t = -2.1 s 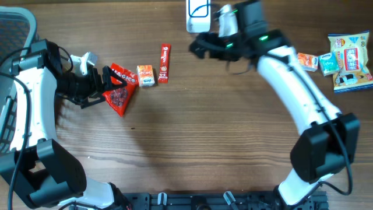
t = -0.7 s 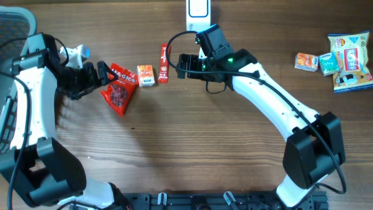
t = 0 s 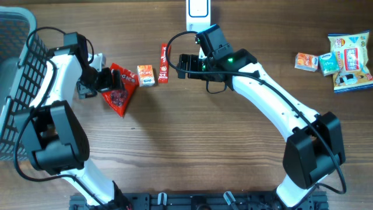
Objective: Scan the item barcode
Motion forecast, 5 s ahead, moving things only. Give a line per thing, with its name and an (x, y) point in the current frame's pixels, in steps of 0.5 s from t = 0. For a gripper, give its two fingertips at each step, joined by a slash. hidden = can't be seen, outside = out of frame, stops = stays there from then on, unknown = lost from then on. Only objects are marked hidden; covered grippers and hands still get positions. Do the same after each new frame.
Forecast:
red snack bag: (121, 89) (123, 91) (125, 92) (126, 93) (127, 94) (132, 93) (144, 91) (147, 91) (148, 96) (146, 98) (142, 98)
small orange tissue pack: (146, 76) (146, 75) (147, 75) (147, 75) (147, 75) (149, 73) (153, 70) (156, 69) stops
robot's left gripper: (98, 95)/(123, 89) (106, 97)/(129, 90) (127, 110)/(146, 104) (125, 90)/(146, 84) (96, 85)/(121, 74) (123, 101)/(145, 90) (143, 105)/(166, 100) (127, 97)/(147, 81) (140, 95)/(146, 89) (139, 94)/(139, 93) (137, 95)/(138, 94)
robot's right gripper: (177, 69)/(203, 71) (177, 68)/(204, 71) (178, 68)/(204, 71) (178, 68)/(204, 71) (177, 68)/(203, 70) (177, 68)/(203, 70) (177, 68)/(203, 70) (178, 68)/(204, 70) (178, 67)/(205, 70) (178, 68)/(204, 70) (159, 84)/(181, 83)

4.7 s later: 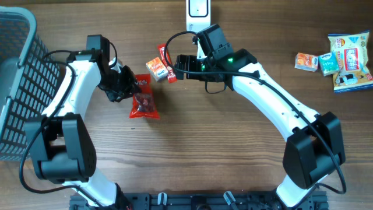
red snack bag: (143, 97) (141, 98) (139, 98) (136, 99) (136, 98) (137, 98) (138, 100) (139, 103) (166, 87) (193, 88) (200, 90)
robot's left gripper: (138, 93)/(139, 92) (137, 94)/(137, 93) (127, 101)/(134, 94) (100, 92)/(109, 81) (69, 104)/(91, 75) (64, 119)/(88, 90) stops
robot's right gripper: (173, 70)/(198, 73) (144, 100)/(169, 95) (138, 108)/(163, 102) (135, 106)/(160, 98) (126, 111)/(146, 96) (119, 113)/(140, 95) (131, 110)/(142, 101) (144, 102)/(144, 101) (180, 75)/(180, 75) (205, 91)/(207, 94) (214, 80)/(229, 87)

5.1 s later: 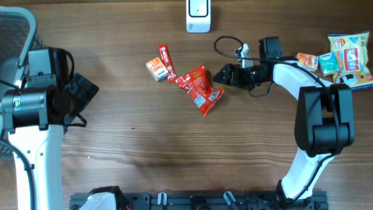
red snack bag: (200, 90) (195, 94) (189, 97) (188, 98) (188, 98) (188, 98) (188, 99) (188, 99) (186, 98) (186, 98) (184, 95)
robot's right gripper: (214, 79)/(229, 81) (185, 90)/(199, 82) (190, 88)/(206, 82) (209, 72)/(227, 83) (192, 98)/(207, 117) (195, 96)/(204, 117) (218, 58)/(223, 75) (188, 100)/(199, 119) (195, 78)/(205, 94) (200, 84)/(210, 99) (180, 92)/(192, 103)

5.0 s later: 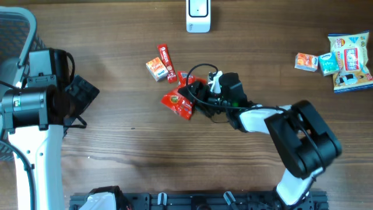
red snack bag: (184, 95) (179, 89) (179, 89) (179, 89) (181, 89) (184, 82) (185, 80) (200, 74) (212, 46) (218, 35) (225, 24)
robot's left gripper: (63, 123)/(86, 94) (69, 114)/(95, 89) (123, 98)/(127, 95) (160, 80)/(160, 80) (172, 85)/(172, 85) (173, 87)/(173, 87) (173, 88)/(173, 88) (157, 71)/(157, 71) (120, 74)/(125, 70) (103, 81)/(126, 64) (103, 81)/(126, 64)
robot's right gripper: (180, 92)/(192, 103) (179, 86)/(188, 97) (181, 84)/(190, 96) (182, 84)/(191, 96) (182, 84)/(191, 96) (179, 76)/(187, 84) (185, 80)/(187, 81) (202, 76)/(204, 77) (213, 49)/(216, 48) (202, 48)/(205, 44) (215, 37)/(219, 34)

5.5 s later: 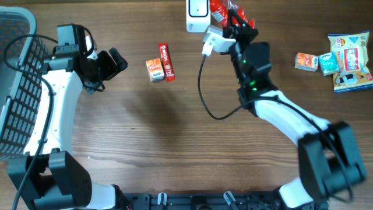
red snack bag: (232, 13) (222, 13) (212, 14) (218, 17) (284, 32) (351, 47) (351, 48) (349, 73) (350, 81) (350, 93) (349, 105)
small teal tissue pack: (329, 64) (329, 64) (329, 64) (329, 64) hidden hidden hidden (322, 72) (320, 75) stops
robot's right gripper: (228, 14)/(230, 12) (210, 3)/(210, 1) (204, 14)/(203, 12) (208, 12)/(207, 10) (300, 3)/outside (345, 46)/(358, 35) (337, 57)/(363, 43) (324, 51)/(356, 48) (345, 48)/outside (357, 22)/outside (342, 8)/(362, 16)

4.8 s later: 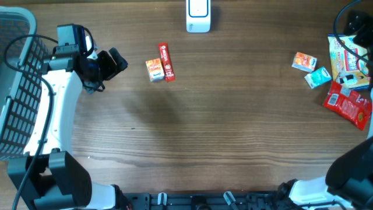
small orange tissue pack: (155, 70) (155, 70) (155, 70) (155, 70) (155, 70) (158, 77) (162, 89) (167, 100) stops
robot's left gripper: (103, 81)/(125, 65) (103, 81)/(125, 64) (103, 81)/(125, 64) (116, 73)/(137, 57) (147, 69)/(171, 61) (144, 75)/(167, 67) (153, 76)/(158, 74) (163, 102)/(171, 98) (151, 97)/(170, 85) (79, 82)/(105, 60) (54, 102)/(79, 74)
robot's right gripper: (351, 10)/outside (286, 28)/(298, 34) (207, 59)/(228, 62) (191, 73)/(215, 77) (193, 72)/(216, 76) (194, 72)/(218, 76) (194, 72)/(218, 76) (195, 72)/(219, 76) (194, 76)/(217, 77) (161, 101)/(181, 91) (153, 108)/(167, 97)

